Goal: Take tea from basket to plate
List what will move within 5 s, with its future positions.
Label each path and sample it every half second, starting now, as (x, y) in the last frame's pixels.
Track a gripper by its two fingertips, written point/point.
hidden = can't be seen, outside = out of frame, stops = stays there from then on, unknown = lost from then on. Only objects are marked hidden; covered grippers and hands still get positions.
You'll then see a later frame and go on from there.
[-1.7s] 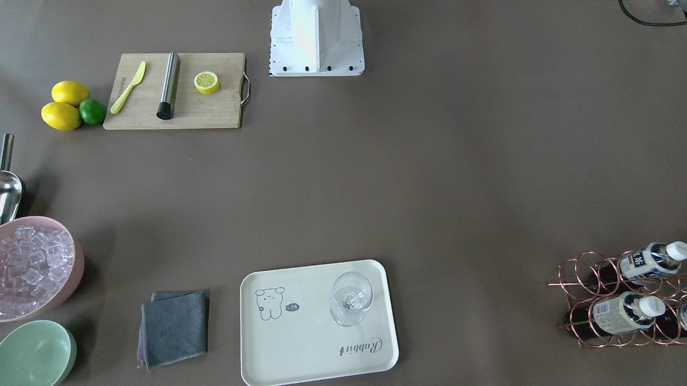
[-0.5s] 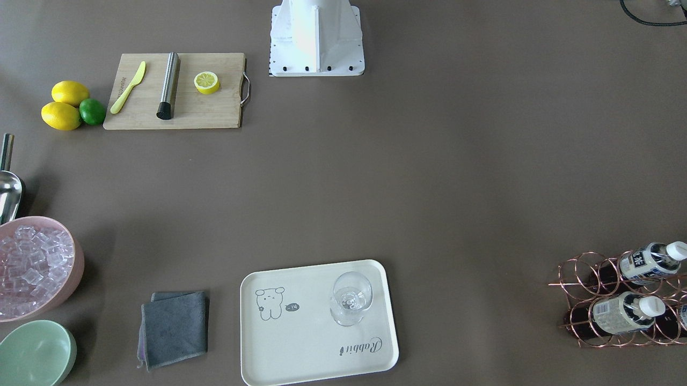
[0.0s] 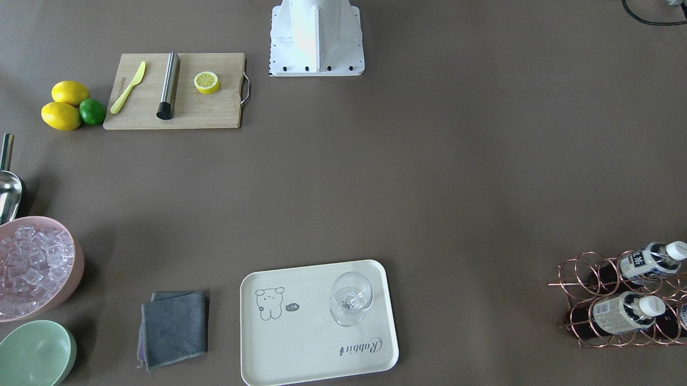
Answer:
copper wire basket: (635, 299) (633, 265) (631, 230) (629, 199) (626, 204) (622, 200) (618, 185) (613, 169) (564, 161) (504, 155) (443, 147)
tea bottle with white cap: (616, 314) (618, 286) (619, 259) (620, 233) (617, 236) (613, 233) (609, 221) (605, 209) (547, 200) (476, 190) (407, 179)
tea bottle with white cap: (637, 267) (637, 234) (637, 202) (636, 172) (633, 176) (629, 171) (625, 155) (620, 139) (566, 133) (500, 129) (434, 123)
tea bottle with white cap: (681, 320) (681, 281) (681, 242) (681, 206) (681, 211) (681, 206) (679, 189) (677, 173) (624, 163) (560, 156) (494, 147)
robot's left gripper: outside outside outside outside outside outside outside outside outside/(676, 86) (524, 97)/(516, 85) (453, 76)/(445, 64)

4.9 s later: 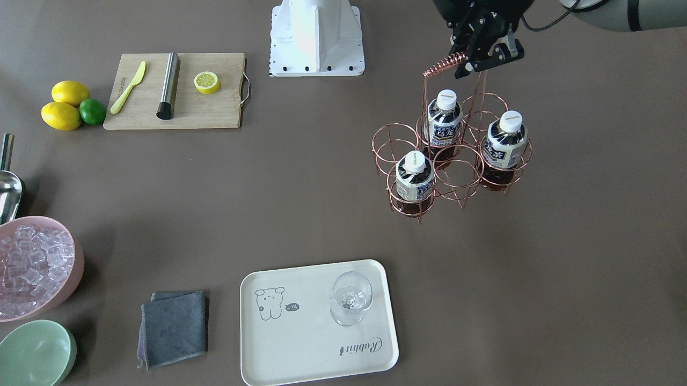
copper wire basket: (452, 150) (387, 129) (363, 118) (360, 112) (356, 105) (345, 114) (333, 123) (322, 131) (323, 133) (325, 128) (328, 114)
tea bottle with white cap: (414, 182) (359, 161) (336, 150) (330, 143) (323, 136) (311, 141) (300, 146) (289, 151) (290, 153) (292, 149) (295, 137)
tea bottle with white cap: (442, 125) (384, 106) (360, 96) (355, 90) (350, 85) (339, 95) (328, 105) (318, 115) (319, 117) (321, 111) (323, 97)
tea bottle with white cap: (503, 149) (434, 135) (408, 125) (404, 117) (400, 108) (388, 117) (376, 125) (365, 133) (366, 136) (367, 131) (370, 118)
robot's left gripper: (462, 79)/(454, 67) (422, 75)/(415, 64) (394, 66)/(387, 55) (367, 61)/(361, 51) (345, 50)/(339, 40) (331, 47)/(327, 37) (330, 48)/(326, 37) (331, 49)/(327, 39) (331, 52)/(327, 43) stops
robot's right gripper: outside outside outside outside outside outside outside (89, 168)/(44, 164) (144, 174)/(102, 164) (176, 168)/(138, 153) (195, 163)/(158, 145)

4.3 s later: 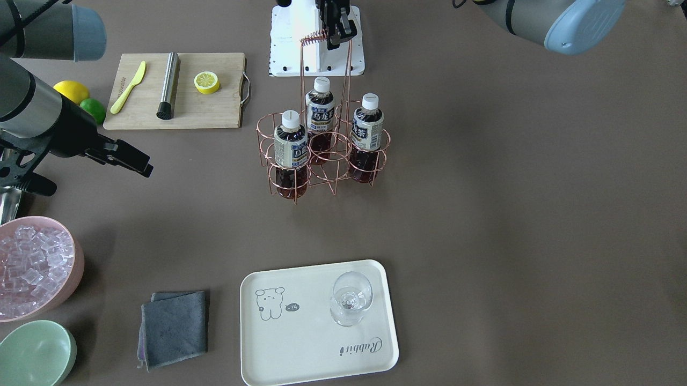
copper wire basket: (324, 134) (327, 120) (329, 106) (332, 93) stops
tea bottle with white cap: (291, 154) (293, 142) (296, 130) (298, 119) (299, 119) (299, 118) (299, 117) (298, 114) (298, 110) (286, 133) (270, 166)
tea bottle with white cap: (320, 118) (322, 103) (324, 89) (326, 75) (328, 76) stops
tea bottle with white cap: (366, 137) (369, 124) (371, 111) (374, 99) (375, 101) stops
robot's right gripper: (160, 171)/(120, 158) (191, 164)/(154, 147) (204, 159)/(168, 141) (267, 135)/(234, 115) (311, 116)/(278, 98) (311, 114)/(285, 100) (311, 110)/(290, 99) (308, 106)/(294, 99) (296, 93)/(282, 84) (288, 81)/(273, 72) (268, 165)/(253, 152)

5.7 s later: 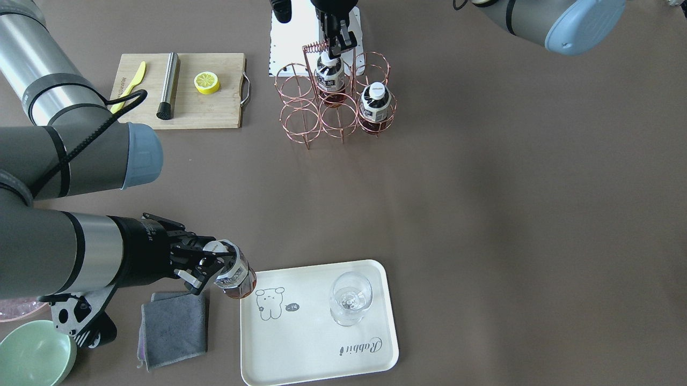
copper wire basket: (335, 95) (339, 99) (344, 102) (380, 112) (437, 126) (493, 146) (548, 170) (604, 195) (638, 225) (652, 259) (647, 266)
tea bottle with white cap: (232, 269) (255, 279) (278, 288) (286, 293) (284, 296) stops
tea bottle with white cap: (331, 76) (334, 79) (338, 81) (375, 90) (433, 103) (491, 122) (548, 145) (605, 169) (640, 199) (658, 234) (654, 242)
tea bottle with white cap: (376, 106) (382, 107) (389, 107) (428, 118) (488, 137) (544, 159) (596, 186) (649, 213) (677, 244) (683, 279) (682, 284)
robot's left gripper: (333, 62)/(329, 52) (334, 58)/(330, 48) (348, 59)/(342, 49) (400, 54)/(393, 43) (488, 70)/(480, 59) (576, 77)/(569, 65) (658, 102)/(650, 89) outside outside outside outside
robot's right gripper: (230, 257)/(215, 244) (253, 280)/(238, 269) (285, 277)/(268, 269) (291, 277)/(274, 270) (287, 281)/(269, 274) (281, 287)/(263, 281) (292, 290)/(251, 278) (297, 269)/(249, 257) (203, 214)/(157, 208) (77, 151)/(29, 153) outside

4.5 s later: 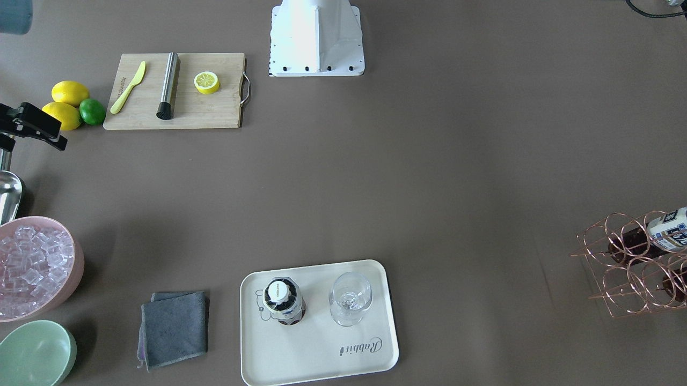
copper wire basket: (653, 262) (647, 266) (641, 271) (636, 281) (632, 301) (629, 318) stops
tea bottle with white cap: (659, 236) (653, 242) (648, 249) (642, 258) (635, 273) (629, 286) (629, 291) stops
tea bottle with white cap: (684, 281) (682, 284) (681, 287) (679, 294) (677, 313) (676, 327) stops
robot's right gripper: (71, 150)/(23, 151) outside outside outside outside outside outside outside outside outside outside

